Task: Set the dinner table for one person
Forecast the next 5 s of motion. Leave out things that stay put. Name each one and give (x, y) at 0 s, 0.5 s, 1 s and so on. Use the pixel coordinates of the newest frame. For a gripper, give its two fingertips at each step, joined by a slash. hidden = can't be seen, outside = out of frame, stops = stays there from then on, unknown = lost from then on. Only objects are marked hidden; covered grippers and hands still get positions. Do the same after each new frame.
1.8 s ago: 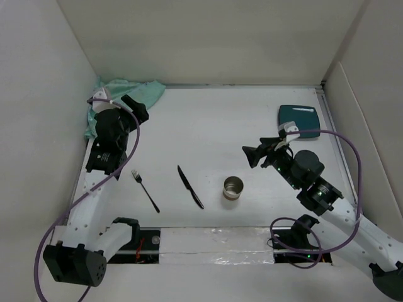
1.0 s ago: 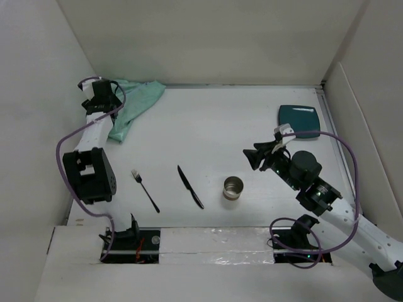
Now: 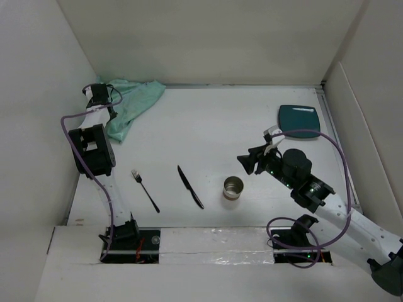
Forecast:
green patterned cloth placemat: (124, 107) (124, 104) (145, 110) (159, 116) (159, 116) (159, 116) (159, 116) (159, 116) (159, 116) (169, 109) (189, 104)
robot's left gripper: (105, 121)/(109, 118) (129, 106)/(131, 105) (209, 127)/(222, 132) (154, 122)/(166, 115) (121, 154)/(128, 140) (111, 166)/(113, 149) (115, 166)/(115, 149) (117, 158)/(116, 143) (117, 153)/(117, 144) (114, 135)/(115, 133) (108, 64)/(108, 63)
robot's right gripper: (236, 156)/(245, 150) (234, 154)/(242, 149) (234, 149)/(239, 147) (231, 136)/(235, 136) (224, 137)/(233, 138) (214, 131)/(222, 133) (215, 128)/(220, 131) (217, 128)/(219, 129) (217, 128)/(217, 128) (222, 114)/(222, 114) (262, 69)/(262, 69)

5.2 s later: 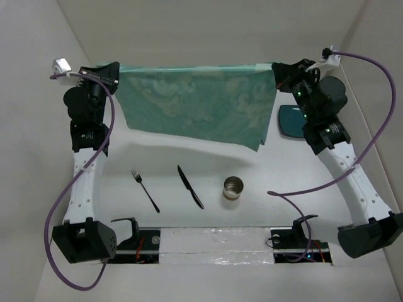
green patterned cloth placemat: (198, 104) (198, 113) (197, 94) (202, 120) (206, 124) (208, 127) stops
dark teal square plate: (299, 121) (299, 121) (299, 121) (299, 121) (299, 121) (299, 121) (299, 121) (299, 121) (299, 121) (298, 121) (297, 112)
robot's left gripper: (115, 63)/(116, 62) (134, 77)/(134, 75) (134, 90)/(135, 89) (154, 142)/(155, 141) (152, 150)/(154, 147) (151, 154)/(152, 152) (138, 151)/(143, 142) (141, 154)/(145, 149) (166, 135)/(171, 133) stops
robot's right gripper: (275, 63)/(275, 63) (259, 62)/(259, 62) (267, 74)/(267, 74) (261, 140)/(261, 140) (266, 148)/(266, 148) (267, 151)/(269, 152) (266, 144)/(275, 147) (310, 143)/(311, 146) (313, 133)/(315, 141) (316, 133)/(317, 136) (315, 125)/(315, 126)

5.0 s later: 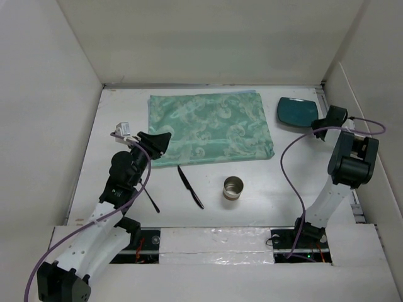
dark teal square plate: (297, 112) (301, 125) (296, 129) (284, 118) (249, 113) (215, 124) (213, 125) (213, 129) stops
robot's left gripper: (164, 135)/(169, 133) (166, 137)/(170, 135) (164, 130)/(170, 129) (164, 133)/(170, 132) (158, 128)/(166, 127) (157, 129)/(165, 128) (158, 130)/(166, 130) (158, 131)/(166, 130) (158, 134)/(160, 134) (152, 144)/(159, 144) (151, 144)/(158, 144)
robot's right gripper: (315, 126)/(315, 127) (319, 134)/(319, 134) (311, 142)/(311, 142) (316, 126)/(316, 126) (260, 117)/(260, 117) (234, 128)/(234, 128) (231, 131)/(231, 131) (235, 134)/(237, 140) (246, 120)/(246, 120) (238, 176)/(246, 172) (239, 182)/(244, 179)

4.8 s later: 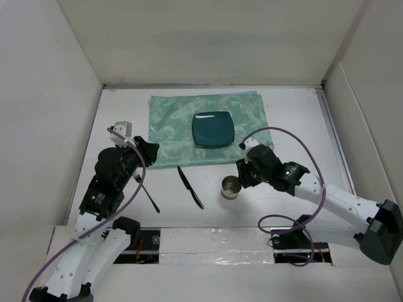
metal cup: (231, 187) (235, 178) (244, 135) (252, 91) (253, 97) stops
robot's left gripper: (152, 144)/(158, 144) (152, 144)/(159, 144) (151, 144)/(158, 144) (151, 144)/(158, 144) (151, 144)/(159, 144) (151, 144)/(158, 144) (142, 144)/(149, 143) (129, 144)/(131, 143) (127, 145)/(139, 141) stops
robot's right gripper: (239, 180)/(246, 176) (243, 172)/(243, 172) (262, 104)/(262, 104) (261, 89)/(261, 89) (261, 98)/(261, 98) (261, 94)/(266, 97) (245, 104)/(245, 104) (196, 181)/(200, 177) (194, 193)/(198, 188) (189, 194)/(194, 189) (191, 190)/(196, 186)

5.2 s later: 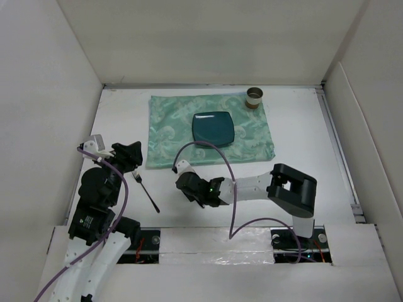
table knife: (190, 187) (190, 187) (190, 188) (193, 190) (205, 186) (220, 154) (243, 127) stops
robot's left gripper: (127, 145)/(139, 141) (126, 145)/(139, 141) (127, 145)/(139, 141) (127, 145)/(139, 141) (128, 145)/(139, 142) (128, 145)/(139, 142) (128, 145)/(139, 142) (128, 145)/(140, 142) (132, 144)/(141, 141) (142, 153)/(146, 152) (142, 184)/(151, 176)
robot's right gripper: (189, 190)/(193, 186) (188, 190)/(192, 187) (190, 192)/(194, 189) (192, 191)/(193, 190) (203, 191)/(204, 190) (225, 153)/(226, 153) (244, 127)/(245, 127) (246, 130)/(246, 130) (245, 121)/(250, 121) (228, 151)/(228, 151) (244, 148)/(244, 148)

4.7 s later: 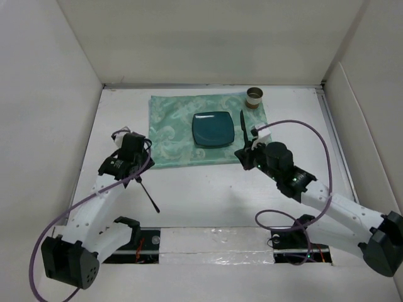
metal fork: (145, 191) (145, 191) (146, 191) (152, 190) (160, 175) (167, 149) (175, 132) (178, 132) stops
robot's left gripper: (143, 166)/(150, 162) (141, 189)/(150, 180) (141, 188)/(148, 182) (149, 187)/(151, 186) (153, 175)/(154, 173) (163, 117)/(165, 116) (174, 127)/(176, 127) (178, 126)/(180, 126) (178, 126)/(180, 126) (175, 125)/(182, 124) (143, 100)/(157, 97)
robot's right gripper: (234, 152)/(234, 152) (247, 147)/(247, 147) (254, 145)/(254, 145) (255, 145)/(255, 145) (260, 143)/(260, 143) (256, 147)/(256, 147) (254, 147)/(254, 147) (252, 149)/(252, 149) (252, 149)/(252, 149) (255, 147)/(255, 147) (260, 146)/(261, 146)

